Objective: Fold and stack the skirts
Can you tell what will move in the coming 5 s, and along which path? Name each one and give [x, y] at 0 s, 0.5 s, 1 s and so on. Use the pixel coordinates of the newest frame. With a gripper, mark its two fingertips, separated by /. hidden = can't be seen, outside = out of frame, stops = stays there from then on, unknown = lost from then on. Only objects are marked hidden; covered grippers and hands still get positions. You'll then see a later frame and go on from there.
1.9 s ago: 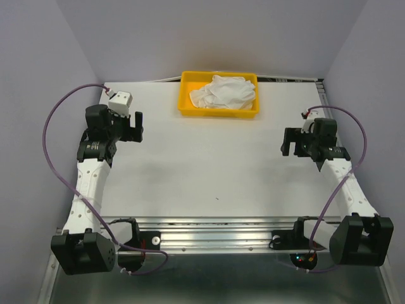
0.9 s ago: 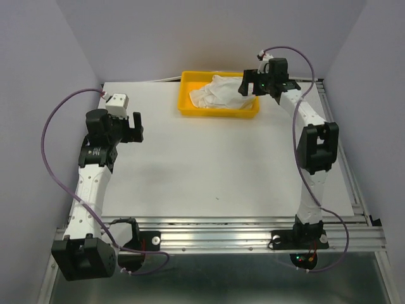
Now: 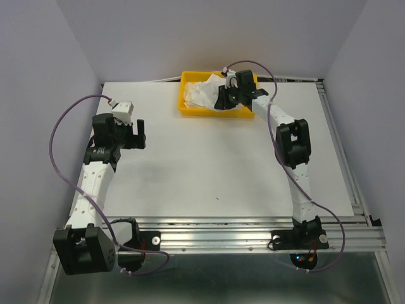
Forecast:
white skirt: [213, 93] [214, 94] [215, 94] [215, 94] [218, 90] [218, 119] [218, 149] [218, 174] stops
robot's left gripper: [124, 135]/[145, 137] [127, 136]/[147, 138] [127, 135]/[148, 138] [127, 135]/[147, 137] [123, 132]/[144, 135] [119, 118]/[142, 121] [133, 121]/[152, 133] [163, 137]/[175, 154] [193, 146]/[193, 164] [210, 155]/[202, 171] [203, 167]/[203, 167]
robot's right gripper: [215, 106]/[218, 105] [222, 89]/[231, 88] [241, 89]/[250, 89] [242, 99]/[243, 99] [244, 73]/[244, 73] [258, 35]/[258, 35] [212, 133]/[212, 133] [213, 134]/[222, 128] [230, 172]/[236, 167] [234, 168]/[234, 168] [238, 167]/[238, 167]

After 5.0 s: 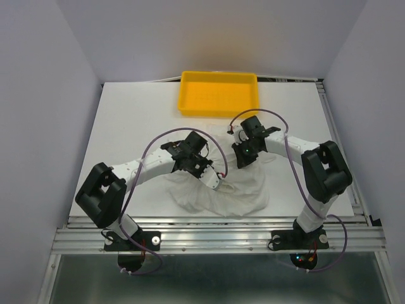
white skirt: [218, 173] [227, 155] [228, 161] [227, 163] [227, 162] [227, 162] [216, 157] [215, 160] [215, 137] [216, 109] [217, 89]
robot's left gripper: [203, 167]/[203, 167] [204, 156]/[204, 156] [202, 161]/[201, 180] [195, 161]/[199, 168] [194, 162]/[199, 171] [192, 166]/[192, 166] [182, 124]/[182, 124] [182, 151]/[182, 151] [178, 81]/[178, 81] [179, 30]/[179, 30] [189, 105]/[189, 105]
robot's right gripper: [238, 167]/[238, 167] [243, 146]/[249, 143] [249, 134]/[253, 131] [233, 173]/[235, 171] [234, 174]/[238, 171] [240, 172]/[240, 172] [256, 116]/[256, 116] [258, 125]/[258, 125] [255, 73]/[255, 73] [267, 24]/[267, 24] [250, 105]/[250, 105]

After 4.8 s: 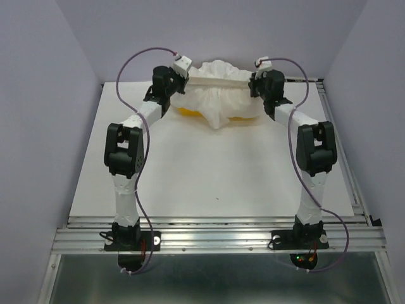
white skirt: [217, 93] [217, 84] [217, 73] [217, 82] [216, 95] [215, 108] [214, 122] [214, 117] [215, 111] [216, 123] [215, 117]
yellow plastic tray: [218, 96] [219, 98] [219, 99] [219, 98] [220, 98] [219, 101] [217, 107] [218, 101] [219, 93] [218, 99] [222, 90]
robot's left gripper: [187, 76]/[187, 76] [188, 83]/[188, 83] [186, 41]/[186, 41] [187, 85]/[187, 85] [182, 85]/[182, 85] [182, 128]/[182, 128] [182, 145]/[182, 145] [186, 141]/[186, 141] [182, 139]/[182, 139] [185, 154]/[185, 154] [182, 124]/[182, 124]
robot's right gripper: [252, 82]/[252, 82] [252, 89]/[252, 89] [258, 41]/[258, 41] [249, 86]/[249, 86] [252, 85]/[252, 85] [250, 127]/[250, 127] [250, 144]/[250, 144] [249, 141]/[249, 141] [251, 140]/[251, 140] [252, 155]/[252, 155] [250, 129]/[250, 129]

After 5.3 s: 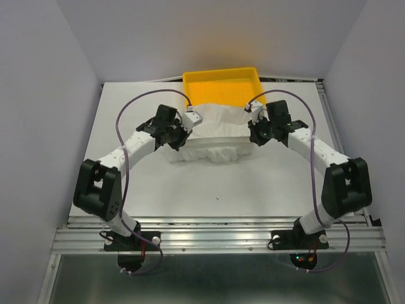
white skirt: [214, 134] [216, 147] [216, 148] [214, 166] [218, 181] [216, 182] [222, 173] [221, 167] stops
robot's left gripper: [184, 146]/[184, 146] [182, 163]/[182, 163] [180, 155]/[180, 155] [183, 189]/[184, 194] [179, 178]/[180, 197] [176, 173]/[178, 177] [193, 153]/[194, 154] [198, 120]/[205, 125] [186, 132]/[192, 139] [181, 131]/[191, 136] [178, 140]/[187, 144]
robot's right gripper: [253, 140]/[253, 140] [254, 166]/[254, 166] [258, 159]/[258, 159] [257, 194]/[260, 186] [251, 178]/[256, 157] [246, 161]/[248, 158] [255, 179]/[255, 179] [224, 186]/[226, 182] [227, 155]/[230, 153] [226, 163]/[229, 160] [221, 140]/[226, 134]

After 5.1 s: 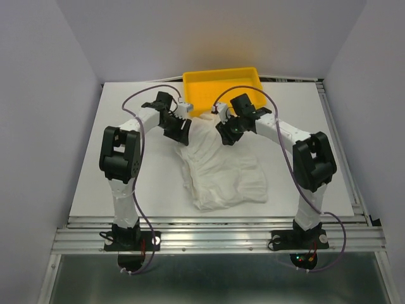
white skirt: [220, 166] [209, 181] [199, 182] [199, 181] [203, 175] [217, 157] [219, 157] [214, 172] [215, 171] [220, 151] [220, 149]
robot's left gripper: [180, 140]/[188, 144] [185, 138]/[191, 141] [184, 135]/[190, 140] [181, 135]/[185, 142] [181, 142]/[183, 145] [191, 124]/[191, 124] [188, 123]/[188, 123] [186, 188]/[186, 188] [181, 190]/[181, 191] [198, 172]/[198, 172] [201, 171]/[202, 174]
robot's right gripper: [223, 143]/[227, 138] [223, 174]/[226, 171] [226, 142]/[237, 133] [228, 150]/[240, 140] [232, 148]/[232, 148] [245, 109]/[245, 109] [249, 124]/[249, 124] [252, 195]/[252, 195] [246, 187]/[246, 187] [256, 149]/[266, 138] [255, 155]/[263, 152]

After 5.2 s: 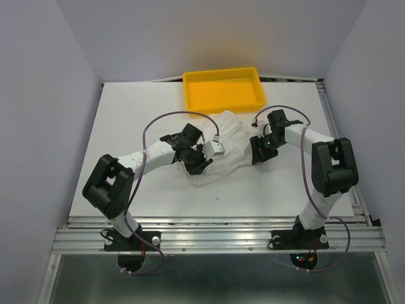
white skirt: [220, 149] [219, 149] [218, 150] [216, 152] [214, 155] [212, 159] [211, 160] [210, 153] [209, 149] stops
robot's left gripper: [201, 170]/[202, 174] [200, 172]/[200, 172] [194, 169]/[194, 169] [186, 184]/[186, 184] [192, 175]/[193, 186] [183, 151]/[190, 163] [174, 154]/[181, 166] [170, 167]/[169, 186] [187, 167]/[183, 183] [190, 161]/[188, 173] [194, 168]/[190, 180]
robot's right gripper: [253, 163]/[260, 161] [252, 162]/[253, 162] [251, 162]/[251, 162] [251, 162]/[251, 162] [251, 136]/[261, 133] [215, 143]/[222, 139] [214, 170]/[218, 167] [220, 160]/[224, 155] [222, 157]/[225, 152] [220, 159]/[223, 153] [218, 161]/[220, 157]

